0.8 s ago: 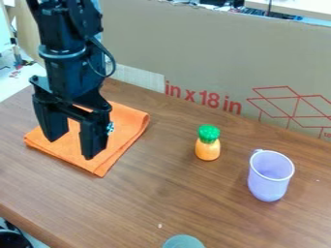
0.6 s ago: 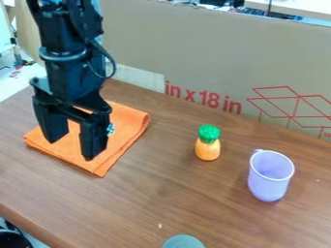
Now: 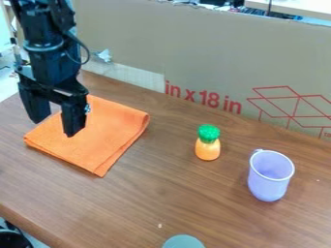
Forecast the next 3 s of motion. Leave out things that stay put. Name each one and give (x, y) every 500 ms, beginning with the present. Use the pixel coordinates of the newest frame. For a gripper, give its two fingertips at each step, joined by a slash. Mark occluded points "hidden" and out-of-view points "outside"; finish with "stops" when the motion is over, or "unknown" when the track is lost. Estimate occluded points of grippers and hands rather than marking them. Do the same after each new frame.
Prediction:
orange folded cloth: (91, 134) (91, 134) (91, 134) (92, 134) (113, 157) (125, 196) (108, 231)
black robot gripper: (40, 121)/(71, 135) (56, 113)/(84, 124) (59, 124)/(87, 133) (62, 134)/(89, 141) (83, 154)/(110, 163) (92, 189)/(123, 201) (70, 225)/(107, 237)

